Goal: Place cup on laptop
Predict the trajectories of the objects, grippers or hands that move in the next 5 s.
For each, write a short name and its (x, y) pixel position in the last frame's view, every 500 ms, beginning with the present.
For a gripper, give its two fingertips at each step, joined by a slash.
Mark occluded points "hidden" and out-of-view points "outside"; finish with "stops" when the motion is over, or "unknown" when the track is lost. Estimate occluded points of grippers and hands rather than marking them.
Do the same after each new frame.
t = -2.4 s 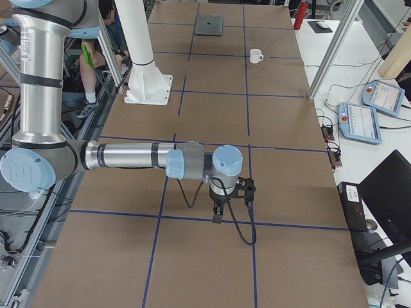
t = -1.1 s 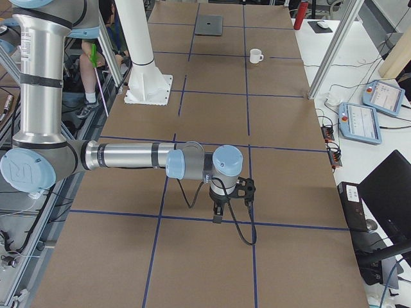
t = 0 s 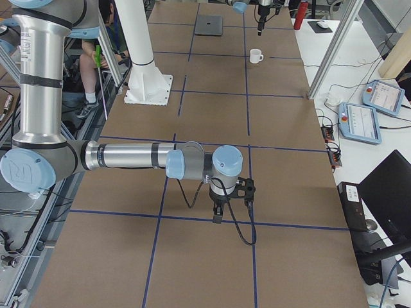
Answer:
white cup: (256, 56) (256, 56) (255, 56) (255, 56) (256, 53) (258, 50) (249, 38) (236, 23) (224, 13) (219, 15) (214, 16)
robot's left gripper: (261, 31)/(258, 37) (263, 43)/(261, 50) (263, 53)/(261, 59) (261, 57)/(259, 63) (260, 60)/(258, 64) (263, 57)/(262, 58) (261, 40)/(261, 41) (249, 23)/(248, 24) (227, 17)/(227, 18) (218, 17)/(218, 18) (215, 20)/(216, 20)

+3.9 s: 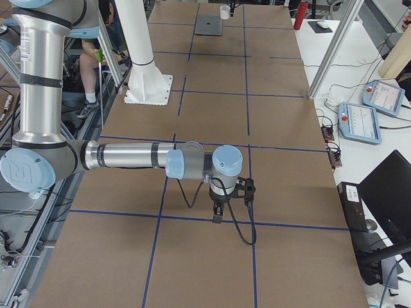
white cup: (225, 12) (220, 14) (215, 16) (210, 18) stops
robot's left gripper: (231, 17)/(231, 19) (219, 16)/(219, 17) (216, 19)/(216, 20) (214, 22)/(215, 23) (214, 21)/(214, 24) (214, 20)/(214, 25) (219, 15)/(217, 20) outside/(222, 4) outside stops

